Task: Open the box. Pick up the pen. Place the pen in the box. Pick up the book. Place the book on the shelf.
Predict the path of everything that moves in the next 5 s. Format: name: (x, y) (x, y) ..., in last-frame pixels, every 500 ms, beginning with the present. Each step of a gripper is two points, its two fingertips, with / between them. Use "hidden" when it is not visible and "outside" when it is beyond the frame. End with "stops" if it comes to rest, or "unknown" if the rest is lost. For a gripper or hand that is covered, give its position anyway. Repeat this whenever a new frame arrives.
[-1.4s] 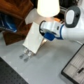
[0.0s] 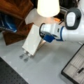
white spiral-bound book: (33, 39) (32, 40) (32, 36) (32, 31) (33, 26) (34, 21) (35, 17) (35, 12) (34, 6) (32, 2) (29, 2)
gripper: (42, 33)/(42, 34) (40, 34)/(41, 34) (39, 32)/(39, 32) (43, 27)/(43, 27) (44, 22)/(45, 23) (45, 18)/(46, 19) (46, 13)/(47, 14) (47, 9)/(47, 9) outside outside outside

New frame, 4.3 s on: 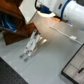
white spiral-bound book: (33, 3) (30, 2) (28, 2) (25, 1) (25, 0) (25, 1) (26, 1) stops
gripper: outside outside outside outside outside outside outside (34, 2)/(44, 5) (40, 7)/(50, 11) (44, 13)/(55, 19) (45, 17)/(57, 24)

